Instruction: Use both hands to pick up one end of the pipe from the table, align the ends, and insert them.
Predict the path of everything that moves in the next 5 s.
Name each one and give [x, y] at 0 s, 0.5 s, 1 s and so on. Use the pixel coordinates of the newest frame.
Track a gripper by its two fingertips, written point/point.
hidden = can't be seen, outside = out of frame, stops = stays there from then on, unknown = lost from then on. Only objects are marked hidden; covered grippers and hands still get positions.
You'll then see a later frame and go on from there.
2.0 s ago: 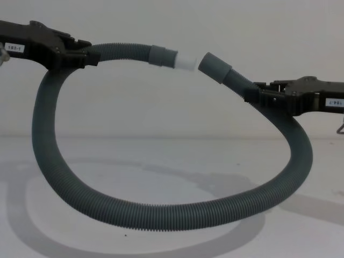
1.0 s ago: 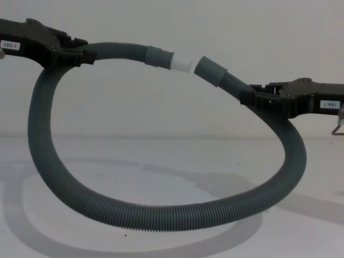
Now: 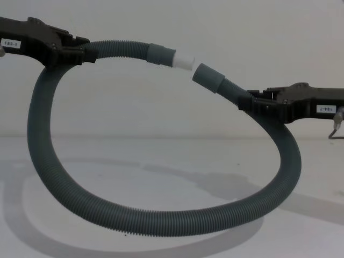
robot's left gripper: [91, 45]/[97, 53] [92, 47]/[98, 55] [92, 48]/[98, 56] [91, 50]/[97, 58] [92, 53]/[98, 60] [94, 52]/[100, 60] [94, 52]/[100, 60] [95, 52]/[101, 60] [95, 53]/[101, 60] [93, 51]/[98, 59] [91, 51]/[97, 59]

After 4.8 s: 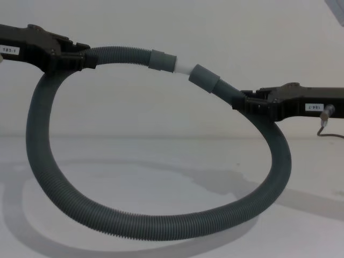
robot's left gripper: [91, 51]/[97, 59] [91, 52]/[97, 59] [93, 55]/[99, 62] [93, 56]/[99, 64] [93, 56]/[98, 64] [92, 54]/[97, 62] [91, 50]/[96, 58] [90, 49]/[95, 58] [86, 49]/[91, 58] [84, 45]/[89, 56] [90, 43]/[95, 53]
robot's right gripper: [232, 101]/[237, 96] [232, 100]/[238, 95] [234, 93]/[240, 88] [235, 89]/[240, 84] [234, 90]/[239, 84] [234, 96]/[238, 88] [232, 101]/[235, 93] [229, 101]/[233, 93] [229, 101]/[232, 93] [227, 100]/[231, 92] [222, 98]/[226, 91]

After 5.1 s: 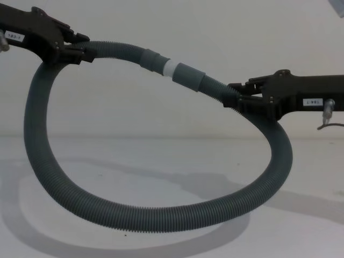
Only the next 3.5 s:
grey corrugated hose: [152, 142] [153, 142] [156, 143] [160, 144] [171, 144] [180, 145] [184, 145] [186, 145]
robot's left gripper: [90, 43]/[96, 53] [95, 44]/[101, 54] [101, 46]/[107, 56] [108, 49]/[114, 59] [118, 53]/[124, 63] [126, 56]/[132, 65] [128, 57]/[135, 66] [129, 57]/[135, 66]
robot's right gripper: [221, 98]/[226, 91] [218, 96]/[223, 90] [216, 93]/[221, 86] [218, 92]/[223, 86] [228, 90]/[233, 85] [238, 88]/[243, 82] [242, 87]/[247, 82] [243, 87]/[249, 82]

